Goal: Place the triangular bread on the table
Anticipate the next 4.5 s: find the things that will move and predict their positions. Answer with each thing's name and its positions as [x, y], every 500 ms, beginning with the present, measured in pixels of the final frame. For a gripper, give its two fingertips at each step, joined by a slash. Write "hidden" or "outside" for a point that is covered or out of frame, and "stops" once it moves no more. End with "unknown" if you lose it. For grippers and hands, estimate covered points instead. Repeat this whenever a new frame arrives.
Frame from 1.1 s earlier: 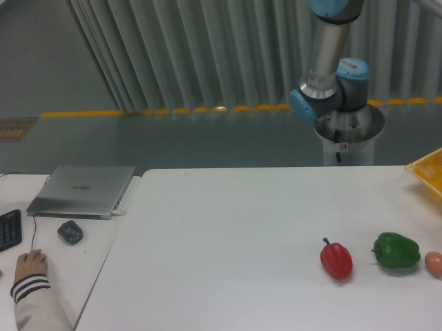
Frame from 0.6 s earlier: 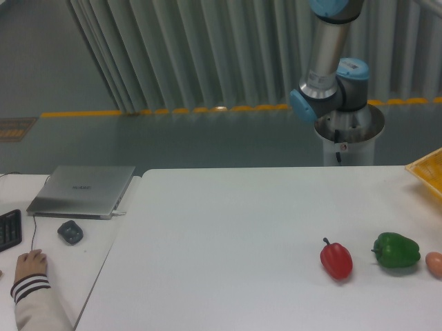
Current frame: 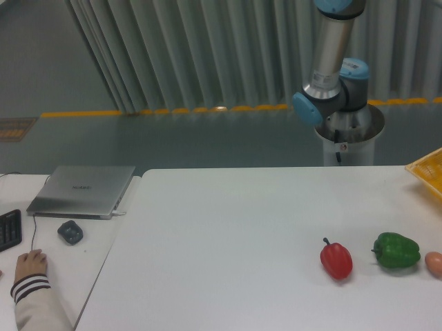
gripper: outside outside outside outside outside outside outside [436, 195]/[434, 193] [386, 216]/[376, 202] [391, 218]/[373, 190]

